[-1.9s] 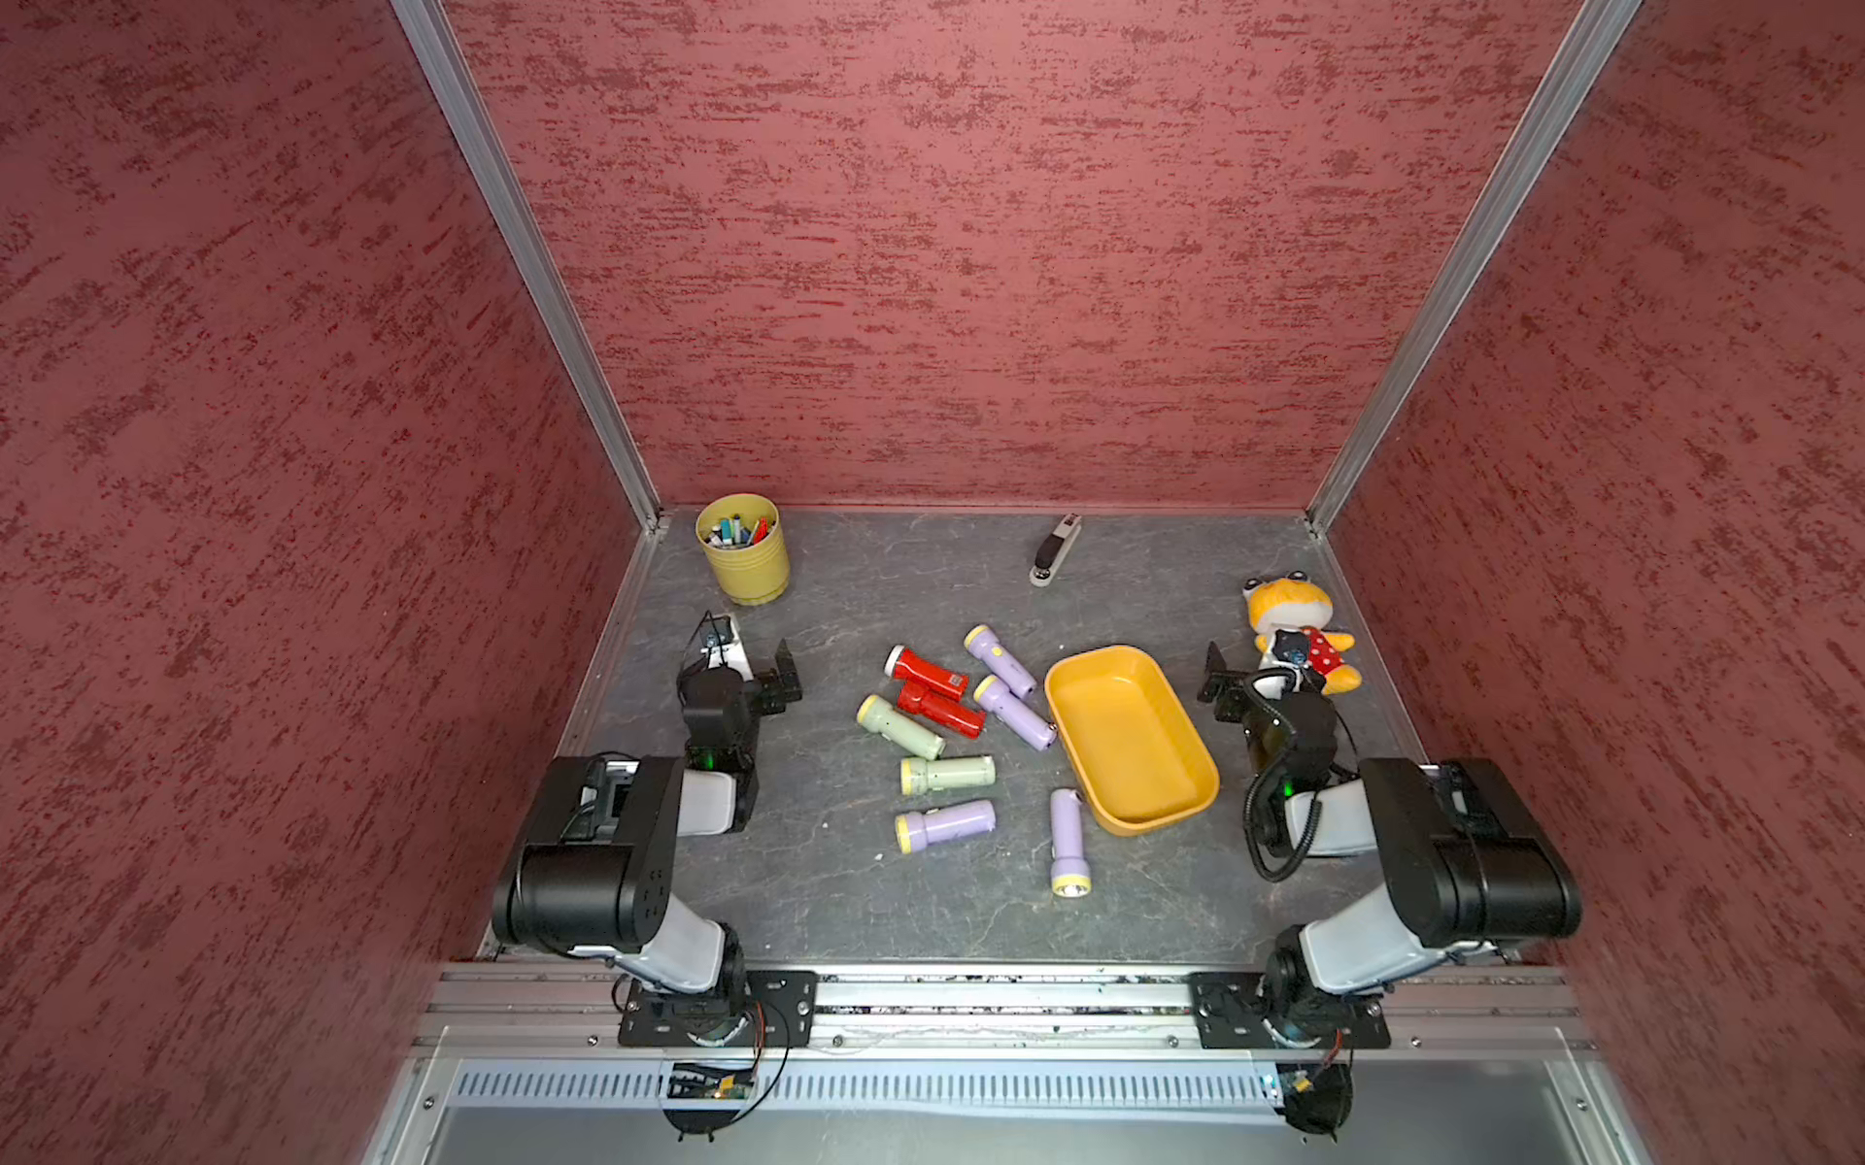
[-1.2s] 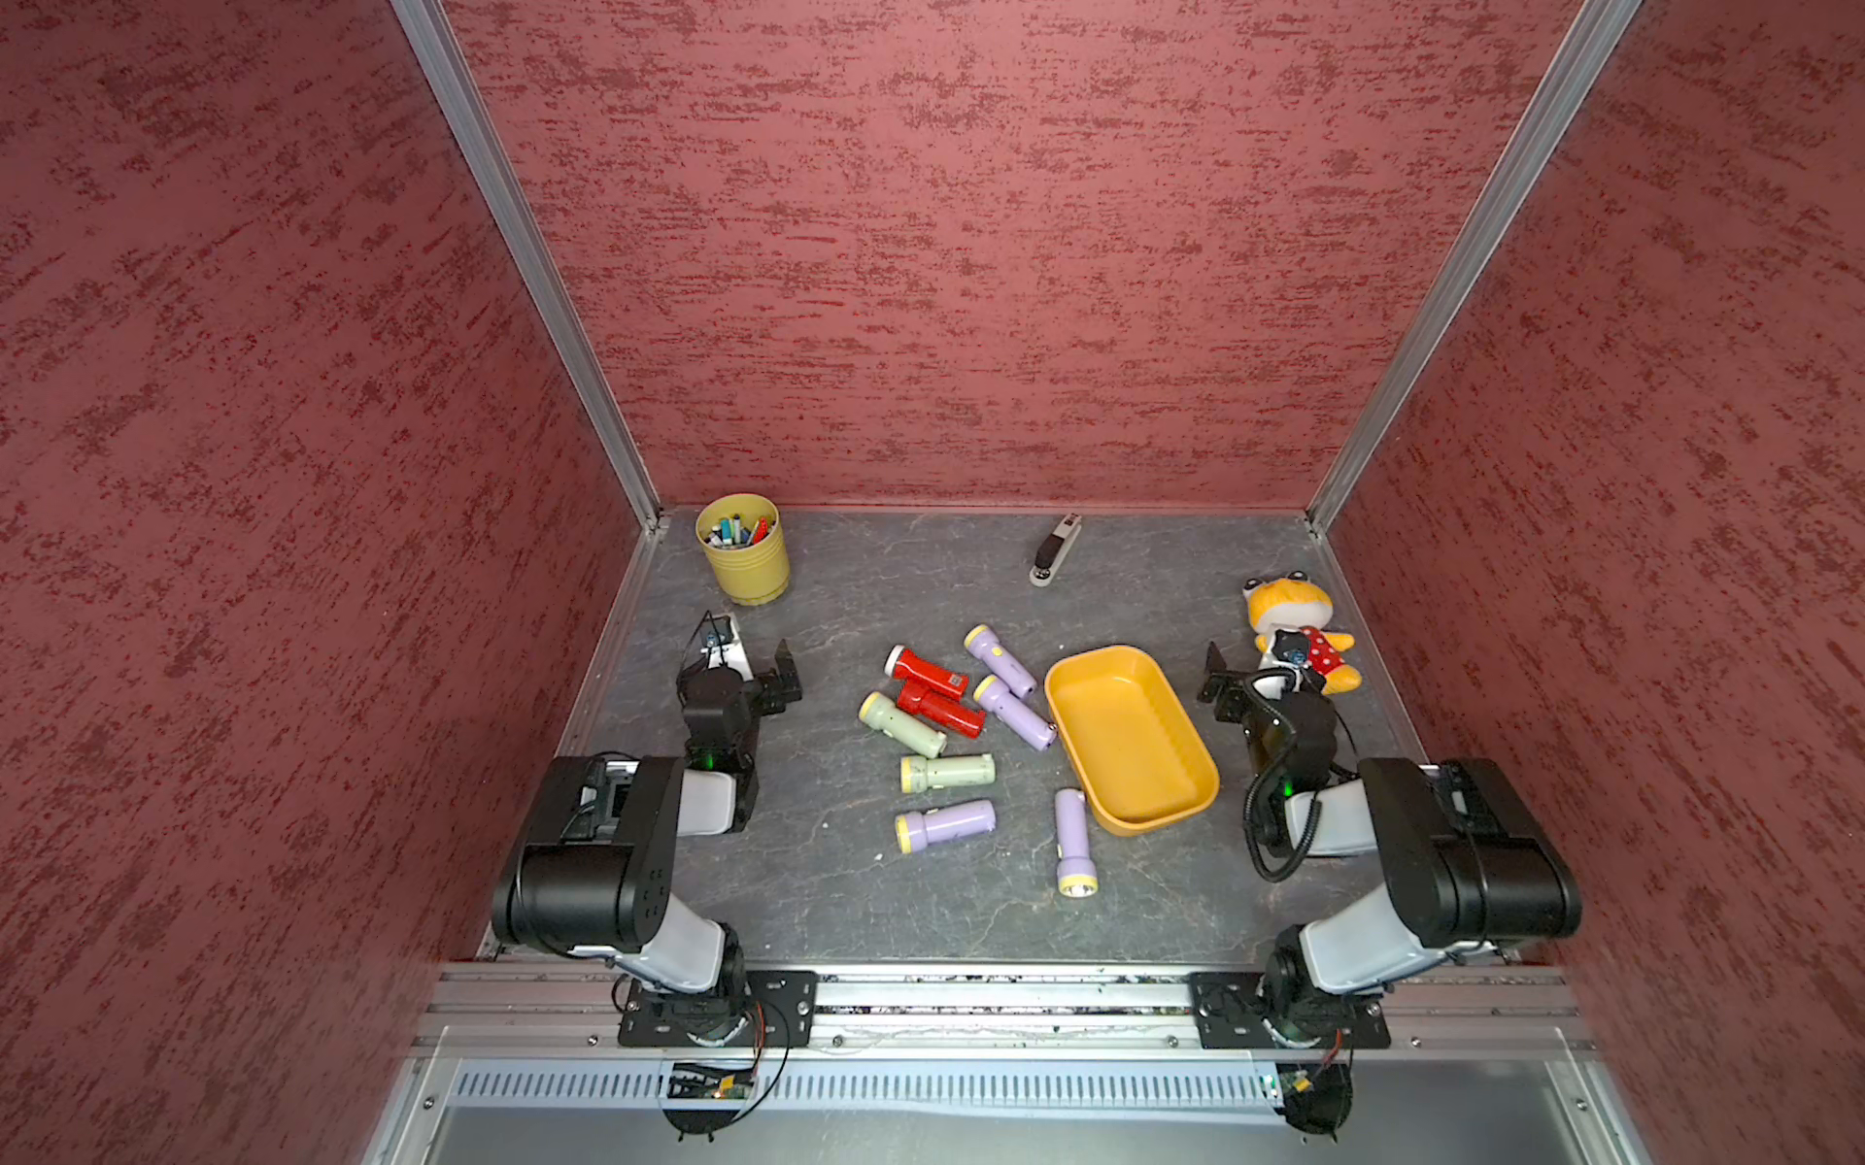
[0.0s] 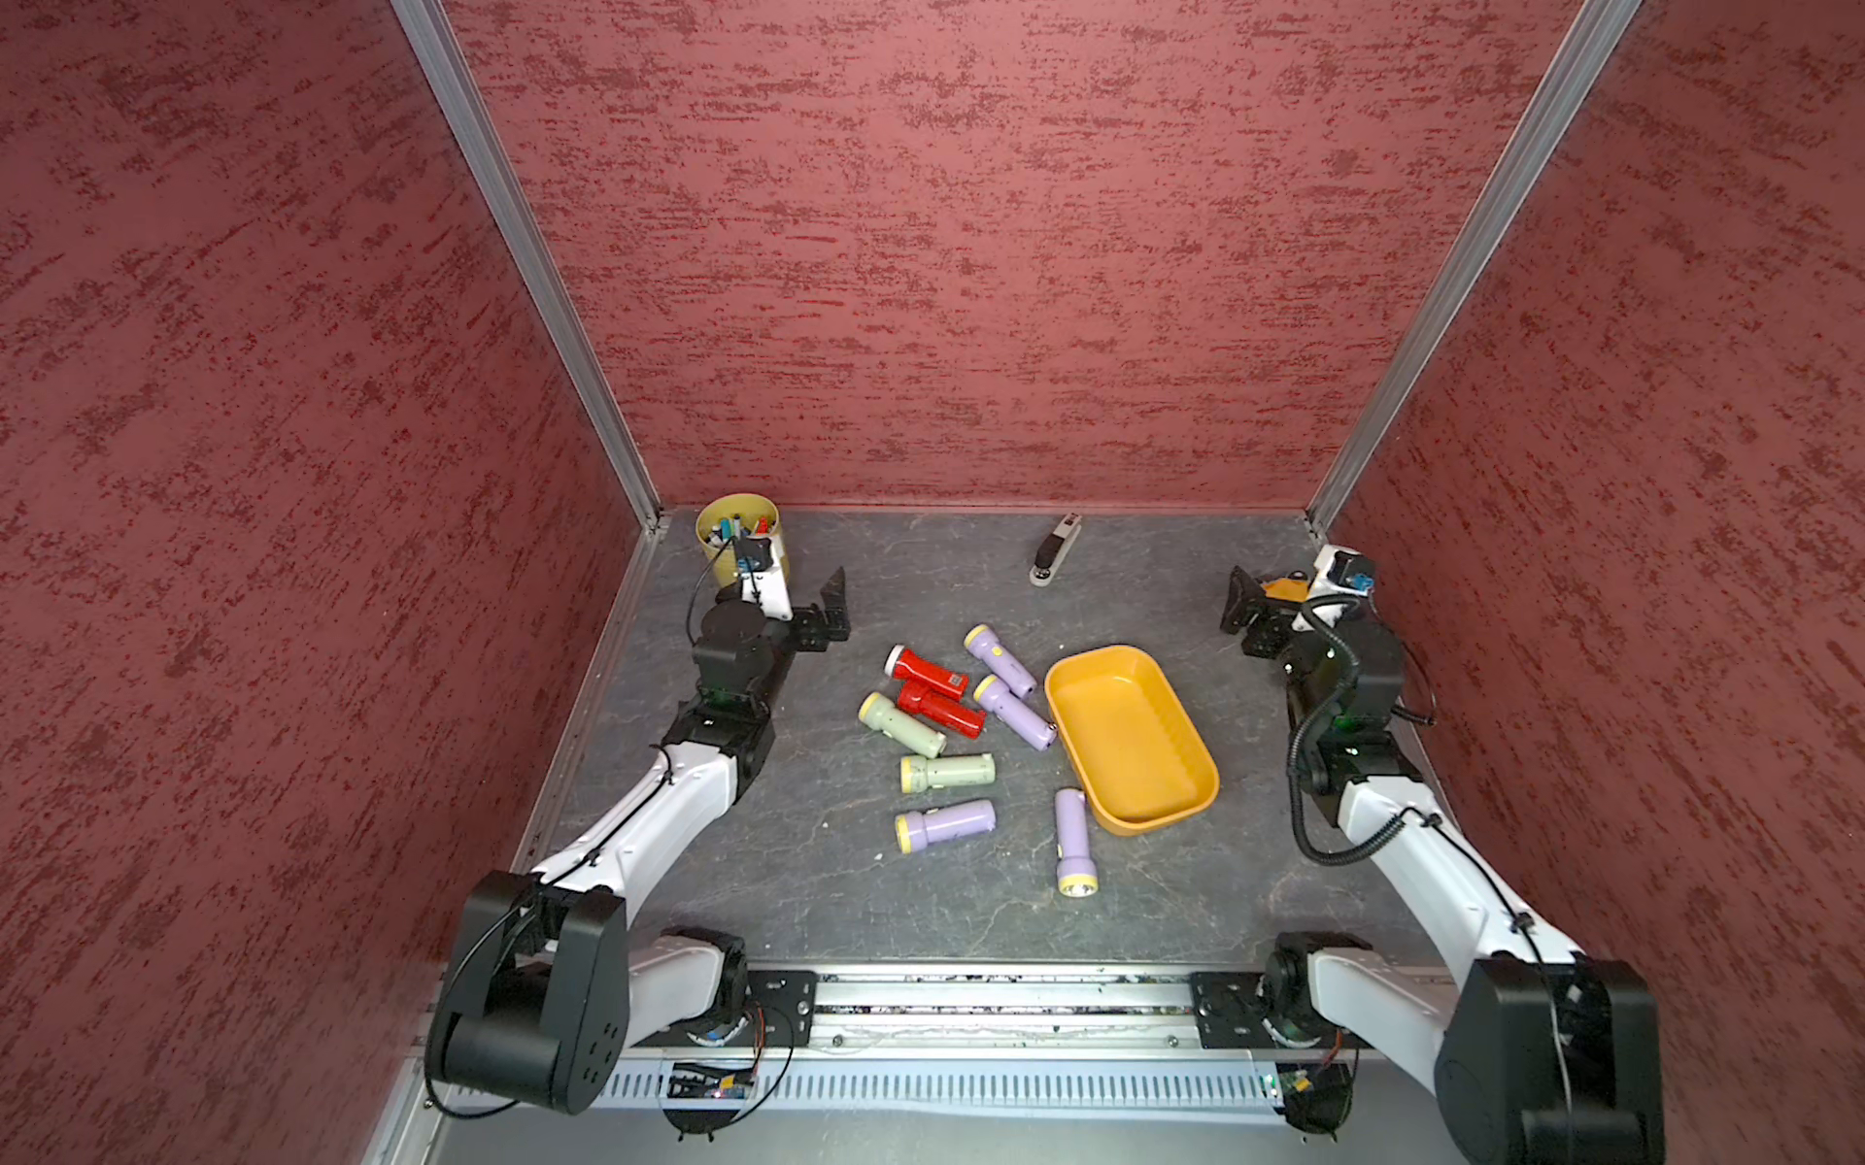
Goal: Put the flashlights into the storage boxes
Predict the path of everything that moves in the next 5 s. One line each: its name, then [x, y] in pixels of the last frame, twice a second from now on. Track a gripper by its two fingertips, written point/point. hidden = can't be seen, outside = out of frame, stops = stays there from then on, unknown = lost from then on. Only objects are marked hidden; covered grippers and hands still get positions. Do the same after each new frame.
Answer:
robot's left gripper: [768, 571]/[840, 572] [874, 583]/[940, 594] [886, 623]/[951, 631] [880, 626]/[946, 633] [861, 625]/[927, 629] [845, 638]/[911, 638] [841, 638]/[906, 637] [839, 638]/[904, 636] [840, 638]/[905, 636] [864, 634]/[927, 638] [857, 633]/[920, 633]
robot's right gripper: [1236, 570]/[1311, 584] [1086, 651]/[1147, 652] [1034, 686]/[1093, 682] [1068, 681]/[1133, 679] [1046, 611]/[1101, 602] [981, 644]/[1021, 629] [974, 651]/[1002, 638] [974, 652]/[1003, 637] [990, 647]/[1012, 635] [1069, 597]/[1101, 590] [1003, 639]/[1038, 626]

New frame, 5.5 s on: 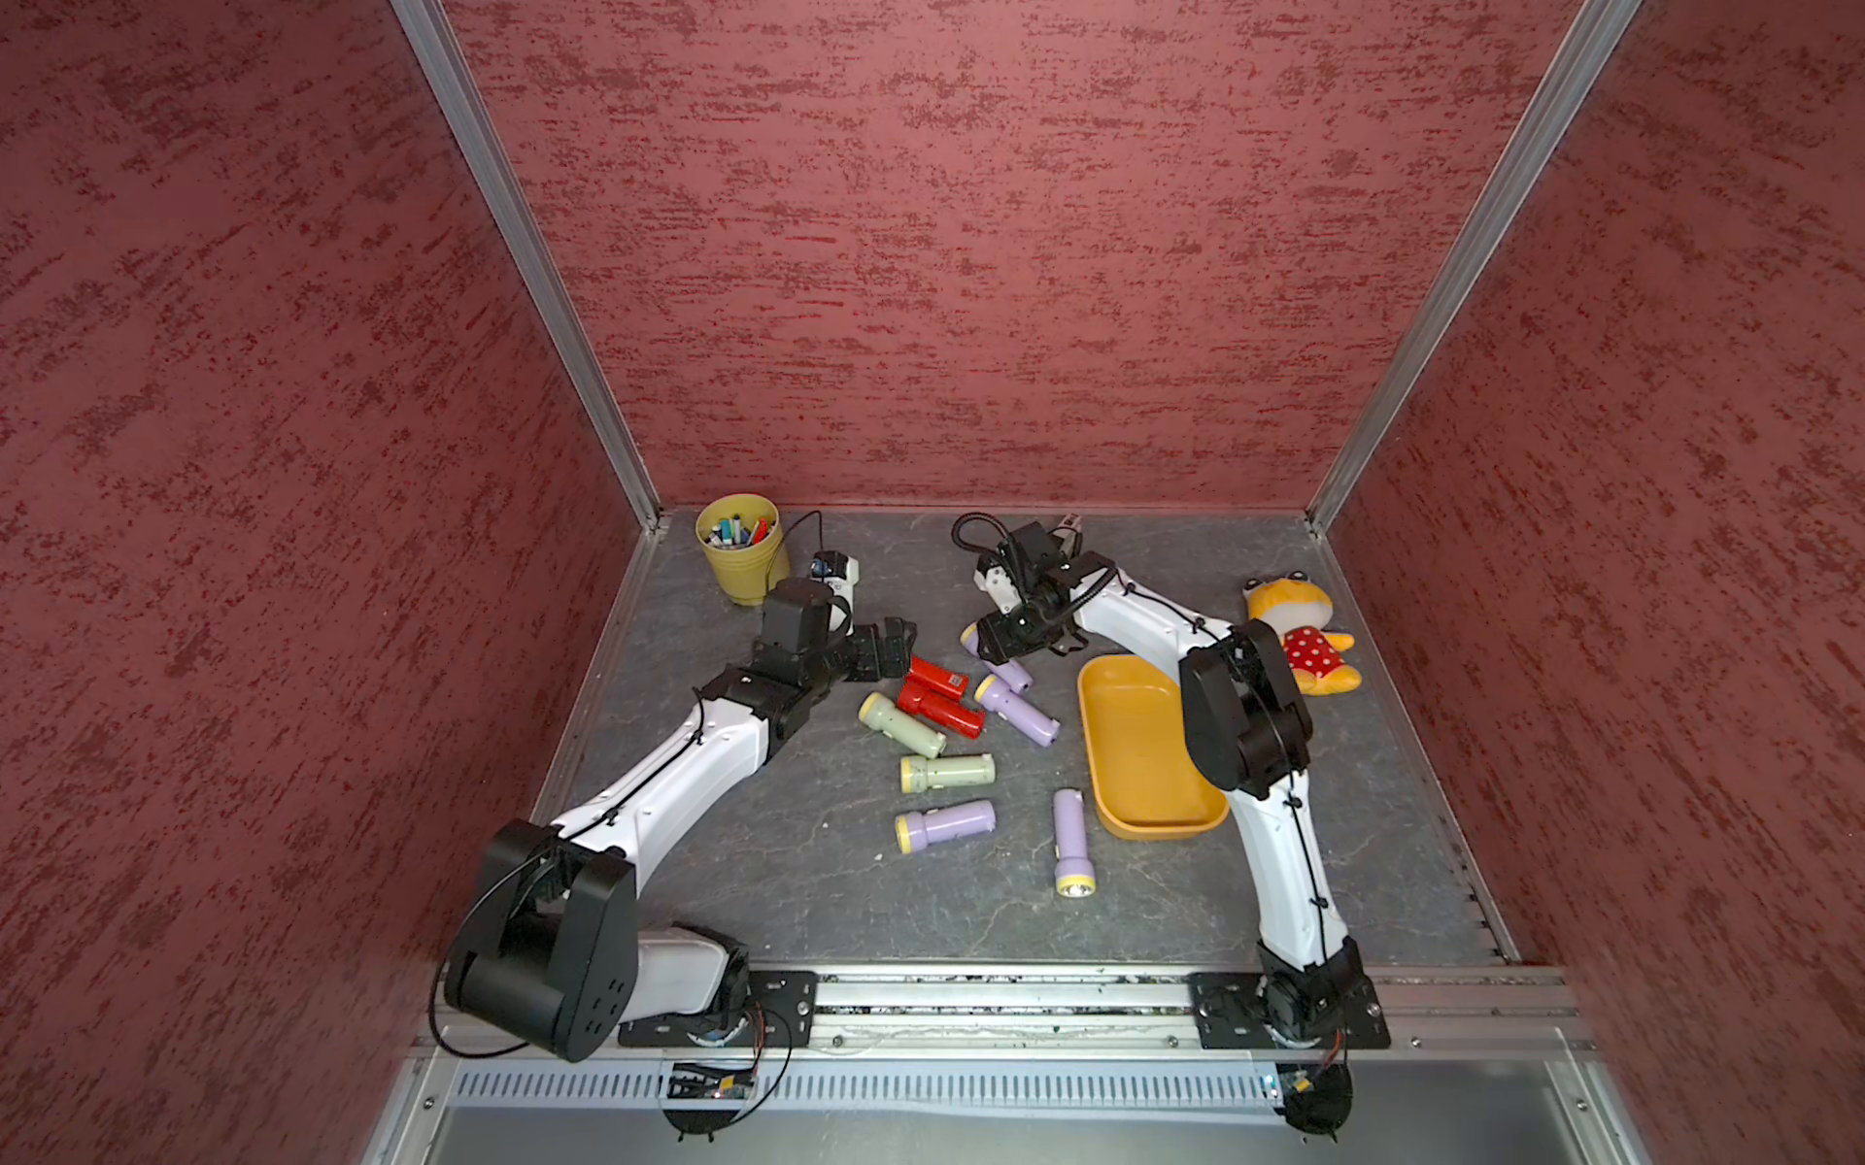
purple flashlight: [997, 655] [1002, 652] [1047, 639] [1128, 661] [1147, 705] [1139, 695] [1134, 687] [1134, 687] [1134, 687] [1158, 690] [1192, 701]
robot's left gripper: [850, 630]/[913, 629] [848, 630]/[911, 629] [848, 630]/[911, 629] [855, 625]/[917, 626] [858, 624]/[921, 626] [857, 624]/[920, 626] [878, 631]/[939, 635] [1004, 654]/[1057, 662] [1073, 679]/[1125, 686] [1098, 689]/[1150, 697] [1126, 665]/[1178, 676]
robot's right gripper: [986, 651]/[1016, 639] [990, 654]/[1010, 647] [1011, 627]/[1031, 619] [1126, 690]/[1136, 666] [1138, 716]/[1142, 690] [1131, 709]/[1136, 679] [1120, 650]/[1143, 609] [1189, 654]/[1247, 667] [1174, 737]/[1220, 765] [1163, 753]/[1199, 780] [1152, 751]/[1194, 779]

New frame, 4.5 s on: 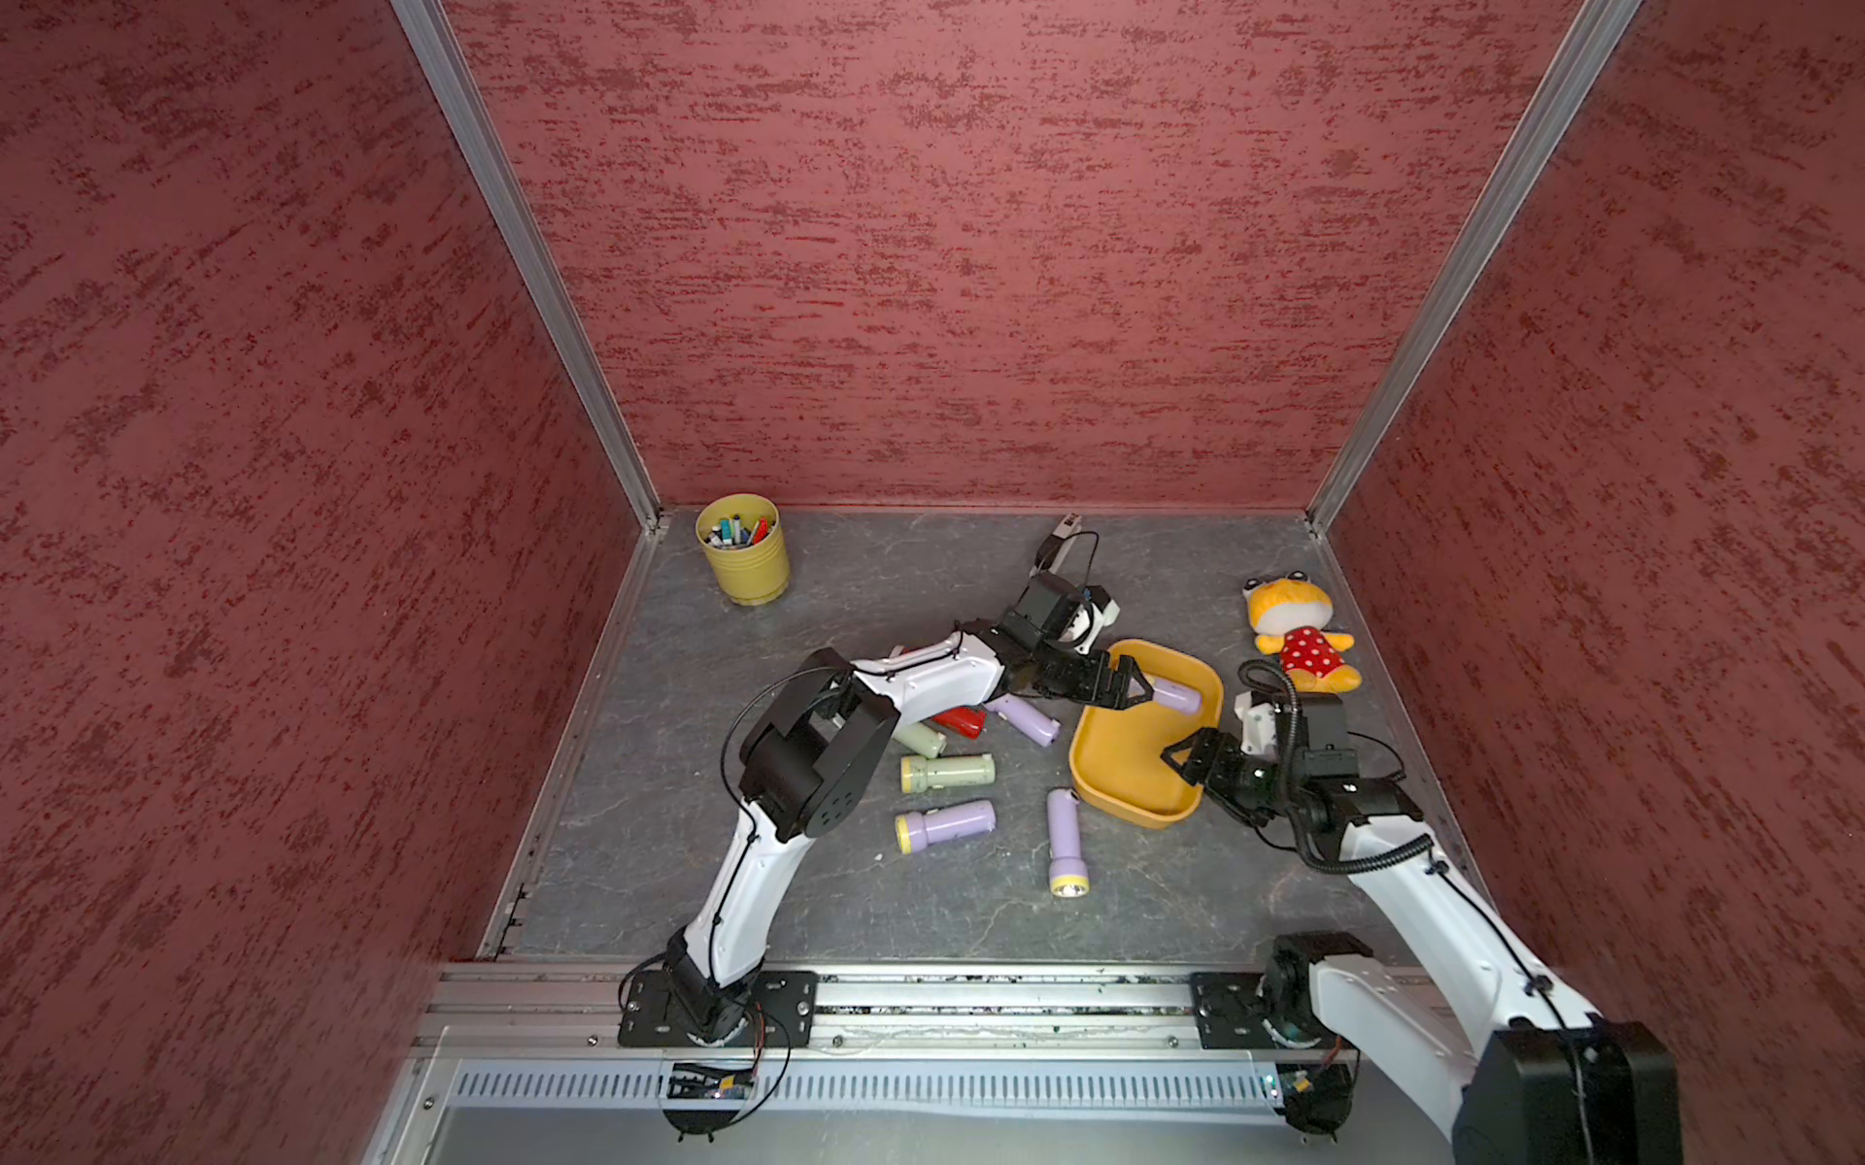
purple flashlight: [1014, 711] [1014, 711] [1014, 711] [1014, 711] [1018, 711] [1022, 709] [1030, 688] [1078, 631] [1168, 641] [1198, 692] [1188, 711]
robot's left gripper: [1100, 688]/[1152, 696] [1125, 664]/[1177, 676] [1015, 615]/[1071, 623] [892, 675]/[955, 674] [854, 699]/[918, 693] [850, 698]/[914, 692] [862, 678]/[927, 675] [926, 636]/[988, 646] [982, 612]/[1037, 628] [978, 625]/[1033, 643] [965, 627]/[1023, 644]
robot's right gripper: [1162, 754]/[1197, 781] [1156, 748]/[1198, 776] [1120, 686]/[1169, 690] [1012, 702]/[1052, 683] [1000, 707]/[1033, 685] [1008, 714]/[1033, 696] [1007, 692]/[1027, 677] [1067, 632]/[1090, 620] [1151, 644]/[1178, 636] [1183, 689]/[1209, 678] [1170, 718]/[1190, 701]

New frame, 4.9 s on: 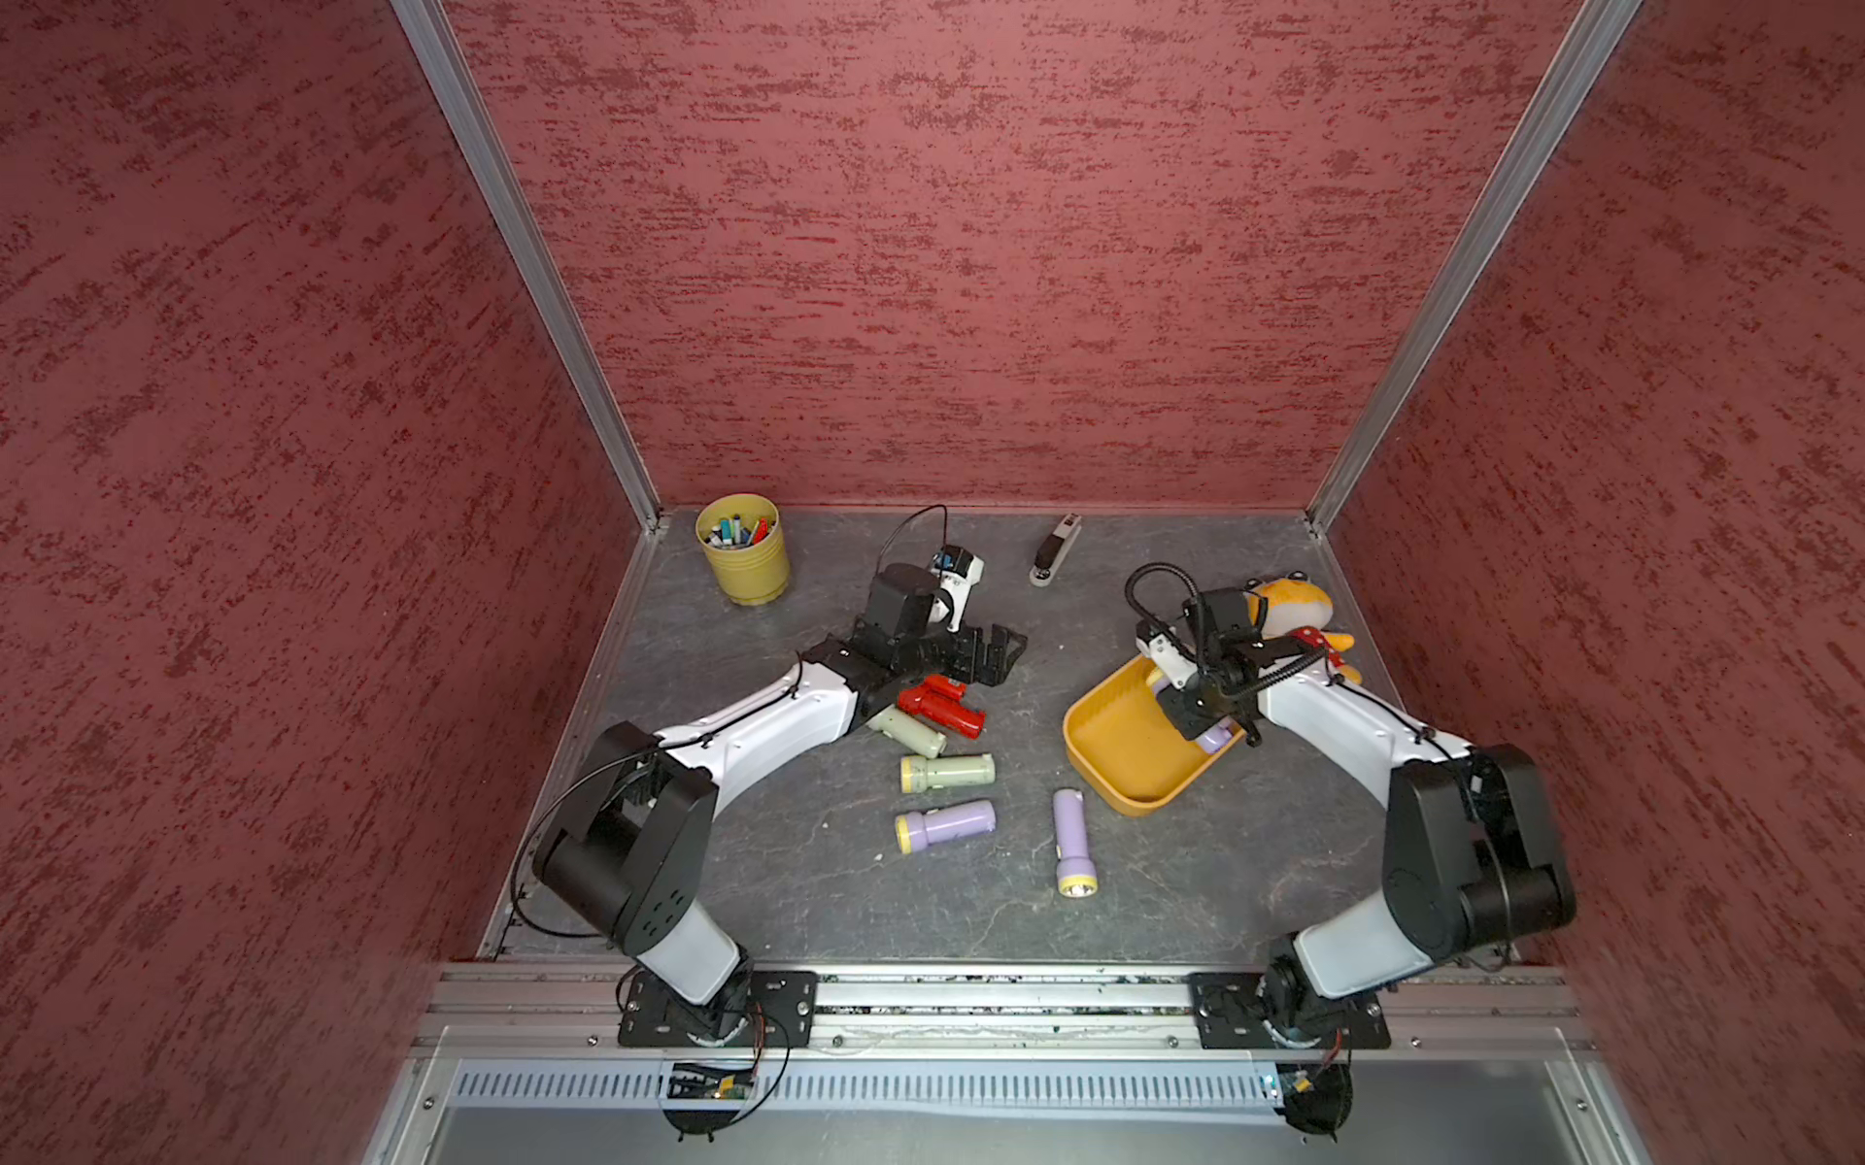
robot's left gripper: [967, 626]/[1024, 643] [946, 629]/[1008, 645] [929, 645]/[993, 662] [920, 644]/[987, 661] [928, 659]/[992, 679] [898, 700]/[963, 712] [851, 756]/[918, 749] [802, 782]/[864, 753] [800, 789]/[861, 759] [801, 777]/[864, 751] [809, 759]/[873, 737]
robot's right gripper: [1171, 715]/[1191, 699] [1162, 712]/[1181, 695] [1163, 709]/[1187, 689] [1165, 701]/[1191, 680] [1156, 667]/[1189, 647] [1068, 707]/[1094, 677] [984, 805]/[992, 762] [946, 830]/[946, 785] [943, 855]/[940, 812] stops

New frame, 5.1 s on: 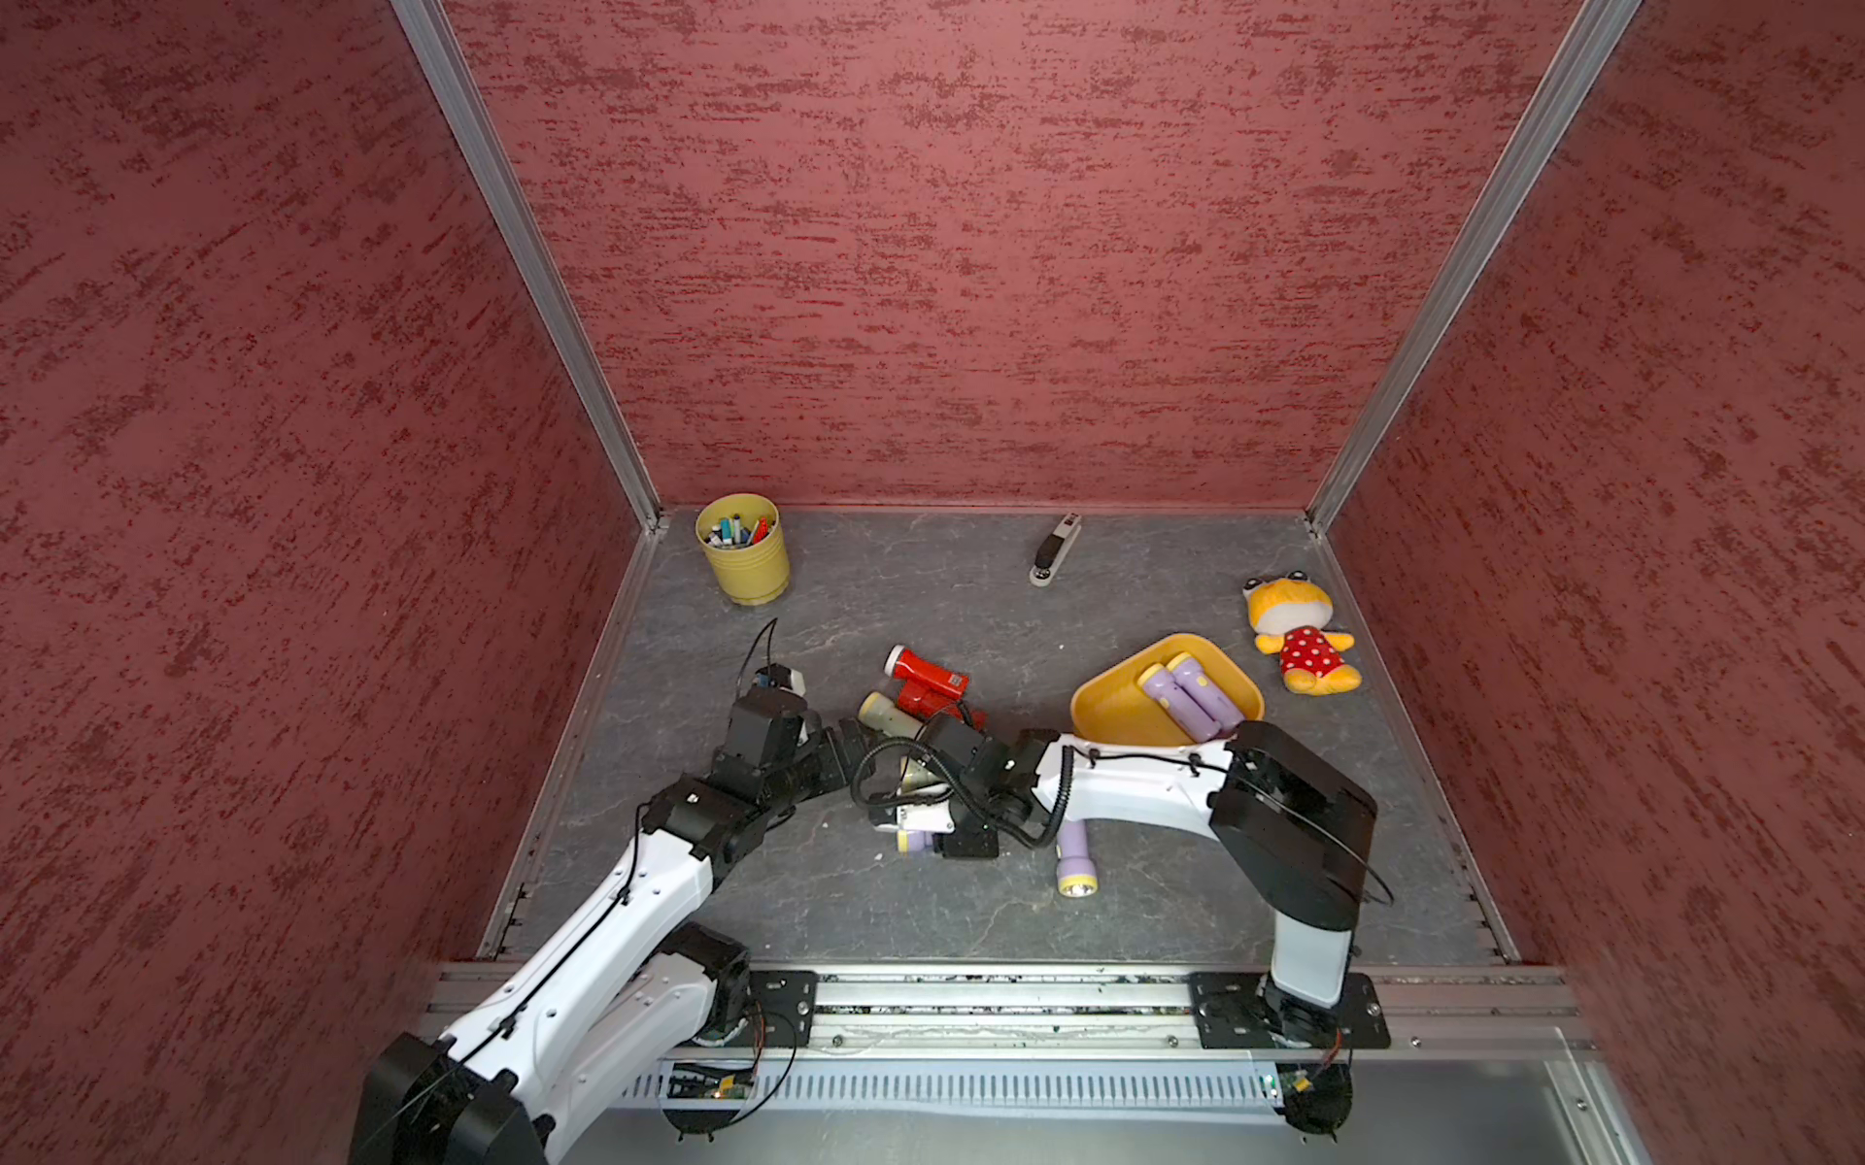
purple flashlight: [944, 830] [942, 803] [977, 767] [1074, 708] [1166, 694] stops
robot's left gripper: [809, 758]/[873, 736] [816, 745]/[880, 725] [857, 705]/[922, 695] [932, 671]/[996, 678] [984, 672]/[1046, 685] stops
robot's right gripper: [939, 848]/[938, 818] [934, 824]/[934, 792] [969, 780]/[974, 749] [1060, 718]/[1075, 695] [1149, 702]/[1170, 686] [1153, 715]/[1174, 700] [1146, 712]/[1166, 699] [1151, 710]/[1177, 694] [1155, 677]/[1184, 662] [1133, 712]/[1153, 702] [1149, 717]/[1175, 706]

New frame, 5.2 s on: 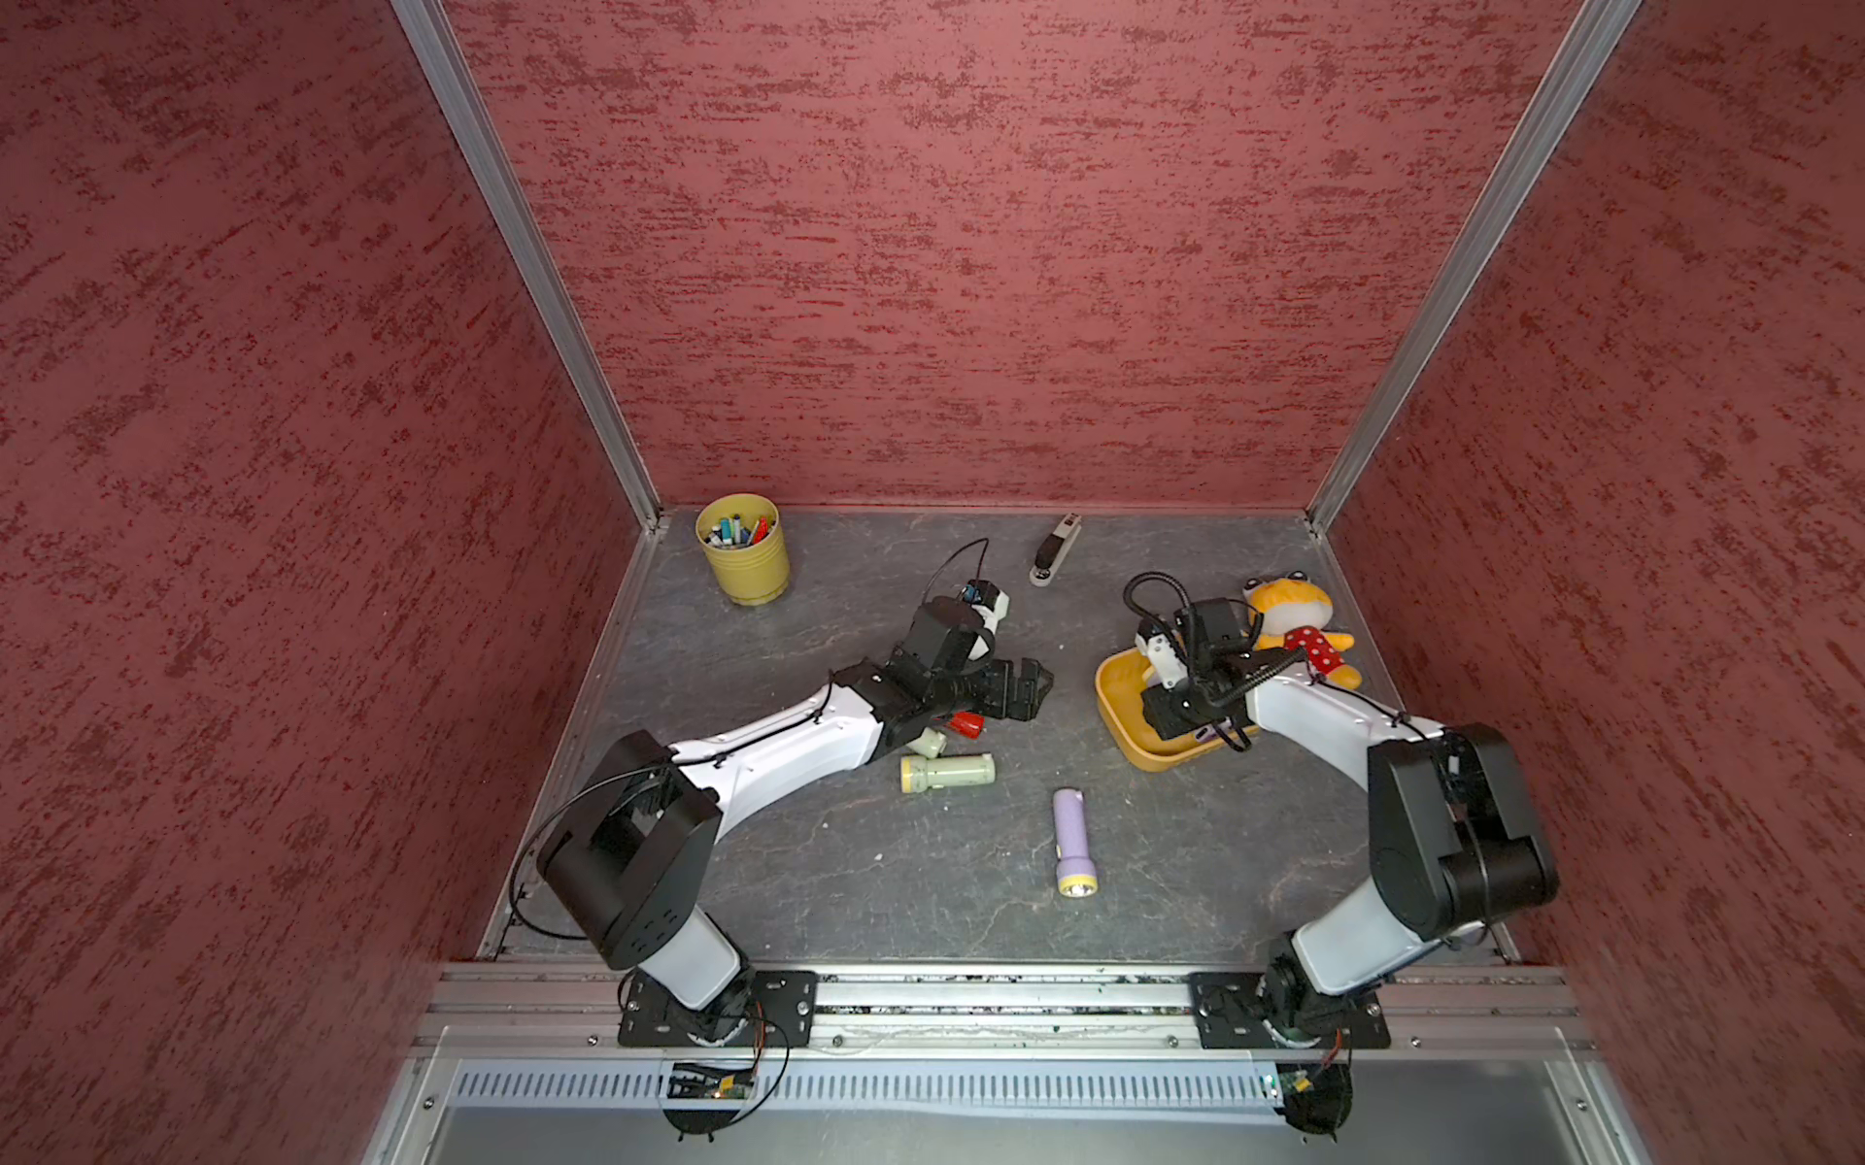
pale green flashlight: [947, 775] [947, 775] [947, 775] [947, 775] [947, 777] [947, 781] [1021, 725] [1096, 670] [1174, 679] [1172, 696] [1174, 696]
robot's left gripper: [989, 669]/[1051, 681] [973, 672]/[1035, 684] [910, 689]/[970, 684] [822, 746]/[884, 721] [805, 749]/[860, 713] [807, 749]/[861, 714] [833, 723]/[891, 699] [904, 682]/[966, 677] [963, 683]/[1025, 688] stops
robot's right gripper: [1149, 716]/[1177, 705] [1143, 672]/[1175, 654] [1045, 722]/[1061, 691] [940, 773]/[941, 738] [945, 795]/[943, 759] [948, 798]/[946, 771] [956, 765]/[958, 737] [1078, 684]/[1096, 668] [1149, 684]/[1172, 679] [1153, 704]/[1176, 700] [1159, 695]/[1185, 687]

